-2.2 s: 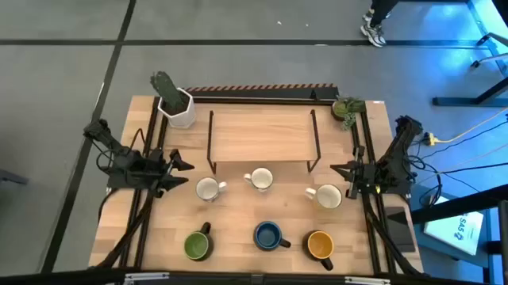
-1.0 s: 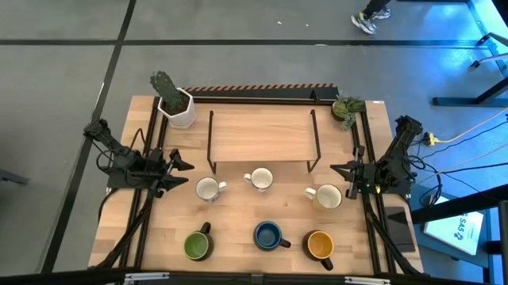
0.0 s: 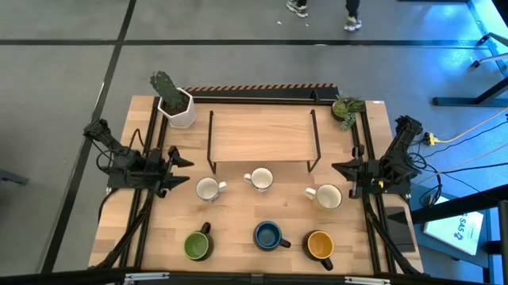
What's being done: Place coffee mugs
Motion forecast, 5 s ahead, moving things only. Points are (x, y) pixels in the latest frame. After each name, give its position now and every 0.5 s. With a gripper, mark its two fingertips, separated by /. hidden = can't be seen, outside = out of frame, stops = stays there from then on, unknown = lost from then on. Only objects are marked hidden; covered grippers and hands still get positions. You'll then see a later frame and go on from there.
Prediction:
robot's left gripper: (193, 164)/(190, 177) (193, 161)/(190, 174) (192, 156)/(188, 164) (168, 134)/(158, 142) (181, 141)/(173, 155) (162, 159)/(141, 174) (178, 150)/(170, 161) (186, 157)/(183, 167) (187, 155)/(185, 165) (188, 153)/(185, 163) (189, 150)/(186, 161)
robot's right gripper: (332, 166)/(332, 166) (337, 157)/(337, 157) (352, 138)/(352, 138) (365, 122)/(366, 117) (347, 142)/(355, 126) (338, 187)/(339, 166) (332, 165)/(334, 150) (342, 199)/(343, 186) (334, 187)/(335, 175) (329, 192)/(329, 181) (330, 188)/(330, 186)

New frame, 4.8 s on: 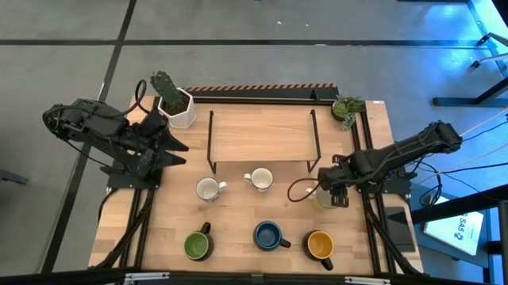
pale yellow mug with white handle: (326, 197) (326, 198) (310, 183) (272, 146) (261, 134) (260, 133) (260, 133) (260, 133) (260, 133) (244, 132) (231, 130)
robot's left gripper: (189, 150)/(186, 161) (189, 150)/(186, 161) (188, 150)/(186, 161) (187, 149)/(185, 161) (186, 148)/(183, 160) (186, 146)/(183, 159) (186, 146)/(183, 159) (184, 145)/(181, 158) (183, 142)/(180, 154) stops
robot's right gripper: (330, 190)/(331, 182) (329, 187)/(329, 187) (317, 173)/(317, 173) (276, 126)/(276, 126) (264, 121)/(264, 121) (265, 122)/(265, 121) (263, 121)/(264, 116) (270, 115)/(270, 107) (280, 131)/(281, 130) (259, 135)/(259, 135) (245, 123)/(245, 123)

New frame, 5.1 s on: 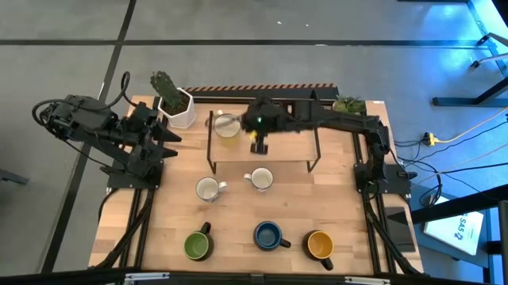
pale yellow mug with white handle: (229, 129) (226, 127) (224, 125) (221, 120) (221, 117) stops
robot's right gripper: (247, 129)/(247, 129) (240, 142)/(240, 142) (232, 137)/(232, 137) (232, 128)/(232, 128) (228, 137)/(228, 137) (226, 126)/(226, 126) (249, 157)/(249, 157) (266, 190)/(261, 178) (267, 196)/(263, 184) (268, 189)/(268, 188) (260, 197)/(260, 197)

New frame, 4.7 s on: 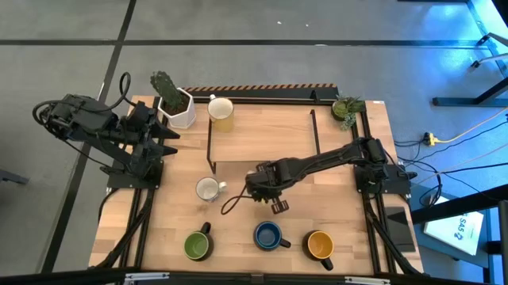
white mug with blue pattern: (260, 180) (249, 170) (243, 145) (245, 144) (246, 146) (245, 146) (245, 146) (242, 141) (241, 140) (236, 138) (229, 137)
robot's right gripper: (266, 193)/(266, 193) (256, 184)/(256, 184) (247, 148)/(247, 148) (254, 155)/(254, 154) (254, 155)/(253, 154) (253, 155)/(253, 154) (253, 155)/(250, 149) (245, 148)/(241, 141) (258, 141)/(258, 137) (244, 143)/(244, 143) (245, 134)/(245, 134)

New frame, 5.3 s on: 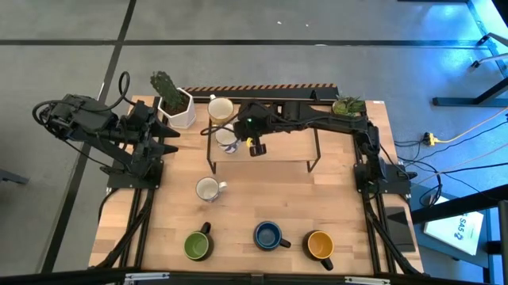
white mug with blue pattern: (209, 190) (209, 190) (209, 190) (209, 190) (209, 190) (209, 190) (210, 189) (213, 188) (216, 186) (221, 185) (242, 174)
robot's left gripper: (180, 136)/(179, 149) (180, 136)/(179, 149) (182, 154)/(179, 167) (194, 197)/(190, 212) (193, 202)/(193, 216) (185, 206)/(186, 218) (181, 199)/(184, 209) (182, 197)/(184, 207) (182, 194)/(184, 205) (181, 191)/(184, 202) (184, 188)/(186, 199)
robot's right gripper: (240, 130)/(240, 130) (237, 126)/(237, 126) (257, 172)/(256, 171) (279, 184)/(274, 175) (248, 184)/(241, 177) (224, 205)/(216, 201) (219, 201)/(211, 197) (222, 195)/(217, 192) (224, 193)/(224, 192) (227, 194)/(227, 194) (248, 185)/(248, 185)

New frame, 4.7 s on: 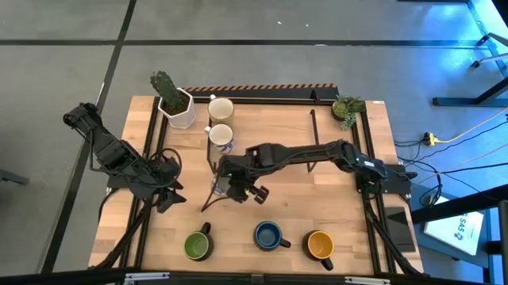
white mug with blue pattern: (225, 184) (253, 168) (264, 133) (262, 135) (265, 135) (265, 135) (264, 133) stops
robot's left gripper: (183, 189)/(185, 200) (184, 188)/(187, 198) (185, 186)/(188, 197) (185, 186)/(188, 197) (185, 185)/(188, 196) (186, 184)/(189, 195) (186, 183)/(189, 194) (188, 186)/(191, 196) (199, 179)/(199, 187) (211, 154)/(210, 163) (200, 139)/(198, 147)
robot's right gripper: (233, 191)/(233, 191) (264, 175)/(264, 175) (272, 142)/(272, 142) (269, 143)/(269, 142) (272, 142)/(272, 142) (273, 143)/(271, 140) (270, 141)/(265, 135) (270, 134)/(265, 128) (289, 122)/(286, 113) (322, 127)/(319, 117) (304, 134)/(302, 125)

